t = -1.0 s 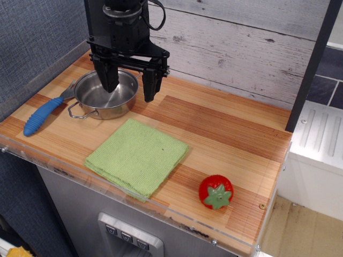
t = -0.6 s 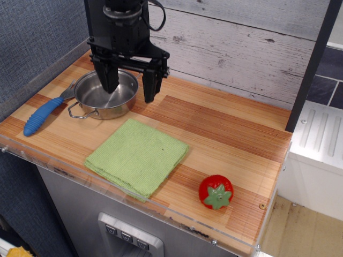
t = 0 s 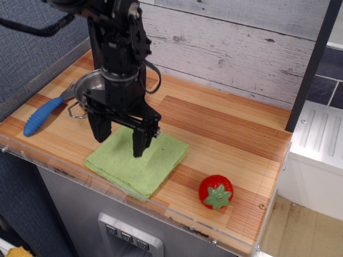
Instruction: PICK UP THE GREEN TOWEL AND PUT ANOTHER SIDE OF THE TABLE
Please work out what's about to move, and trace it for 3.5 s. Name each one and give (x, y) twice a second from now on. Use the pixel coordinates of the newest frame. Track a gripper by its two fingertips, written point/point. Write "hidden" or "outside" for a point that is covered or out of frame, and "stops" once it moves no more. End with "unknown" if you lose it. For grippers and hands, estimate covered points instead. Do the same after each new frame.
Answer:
green towel: (137, 158) (137, 158) (140, 156) (171, 126) (189, 114) (198, 112) stops
robot gripper: (101, 141)/(137, 157) (116, 151)/(149, 169) (125, 155)/(156, 171) (157, 126)/(188, 139) (177, 110)/(208, 121) (190, 96)/(223, 106) (172, 85)/(208, 96) (152, 76)/(191, 88)

